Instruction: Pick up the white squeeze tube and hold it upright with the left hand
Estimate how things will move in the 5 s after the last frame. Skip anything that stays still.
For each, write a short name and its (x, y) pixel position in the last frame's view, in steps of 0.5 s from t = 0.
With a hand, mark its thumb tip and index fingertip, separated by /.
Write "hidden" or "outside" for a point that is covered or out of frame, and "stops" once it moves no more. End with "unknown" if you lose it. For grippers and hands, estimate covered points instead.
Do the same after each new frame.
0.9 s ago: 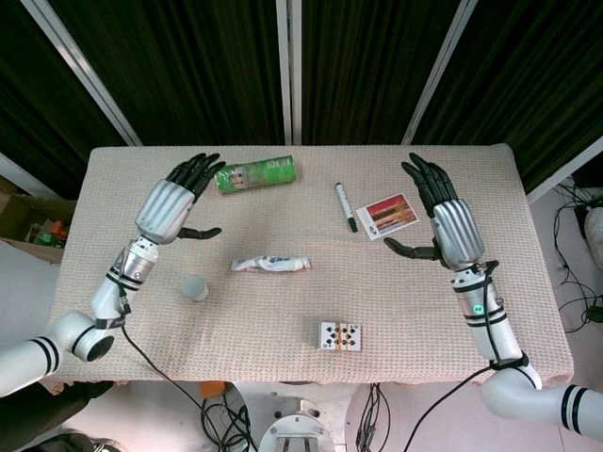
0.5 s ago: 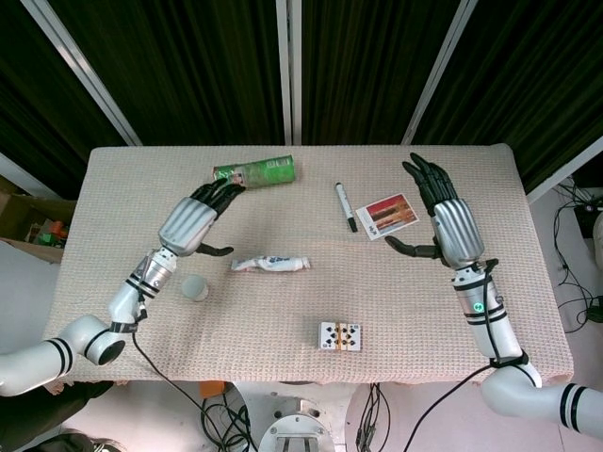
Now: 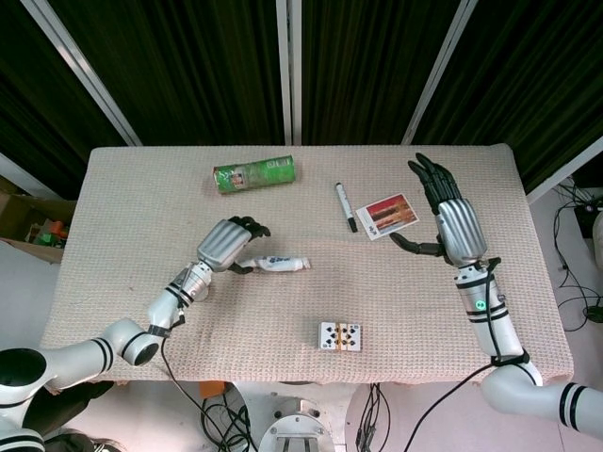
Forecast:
white squeeze tube: (272, 264) (272, 264) (274, 265) (273, 266) (288, 249) (300, 241) (308, 238) (310, 236) (309, 240) (306, 245) (303, 245)
left robot hand: (253, 269)/(269, 235) (253, 273)/(267, 246) (256, 270)/(262, 252) (253, 267)/(256, 256) (272, 259)/(267, 248) (287, 255)/(277, 245) (297, 253)/(286, 243) (299, 251)/(289, 240) (301, 254)/(292, 240) stops
right robot hand: (390, 234)/(408, 162) (402, 232)/(421, 161) (405, 230)/(425, 160) (405, 228)/(426, 158) (386, 238)/(401, 166) (358, 234)/(368, 168) (323, 225)/(331, 167) (301, 220)/(310, 165) (290, 221)/(300, 169) (286, 224)/(291, 171) (289, 221)/(290, 166)

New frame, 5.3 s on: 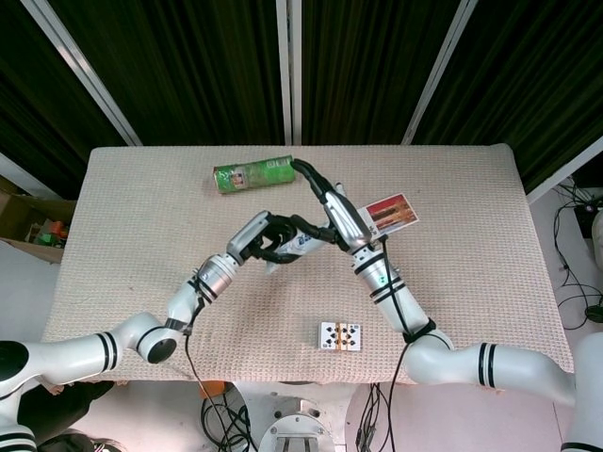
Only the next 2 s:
white squeeze tube: (301, 244) (291, 241) (279, 237) (255, 235) (250, 245)
left robot hand: (300, 256)/(289, 238) (306, 254)/(289, 233) (303, 252)/(279, 223) (274, 248)/(256, 221) (256, 259)/(254, 216)
right robot hand: (291, 218)/(291, 163) (286, 223)/(281, 169) (285, 223)/(276, 164) (348, 201)/(350, 129) (394, 207)/(405, 134)

